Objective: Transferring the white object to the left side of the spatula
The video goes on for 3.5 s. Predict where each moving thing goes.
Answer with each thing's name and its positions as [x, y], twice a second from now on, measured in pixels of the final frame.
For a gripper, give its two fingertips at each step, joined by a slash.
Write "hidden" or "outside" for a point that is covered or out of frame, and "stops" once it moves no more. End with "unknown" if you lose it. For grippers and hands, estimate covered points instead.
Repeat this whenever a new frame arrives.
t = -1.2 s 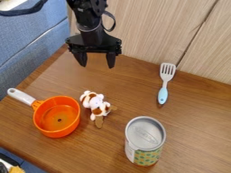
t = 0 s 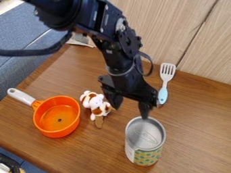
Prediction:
tin can with patterned label: [145, 141] [145, 141] [145, 141] [145, 140] [149, 125] [143, 107] [132, 89] [123, 75]
black robot gripper: [117, 109]/[145, 119] [124, 137]/[156, 153] [118, 161]/[152, 172] [114, 156]/[144, 172] [123, 142]/[153, 156] [122, 124]/[151, 133] [115, 104]/[143, 109] [109, 88]/[135, 90]

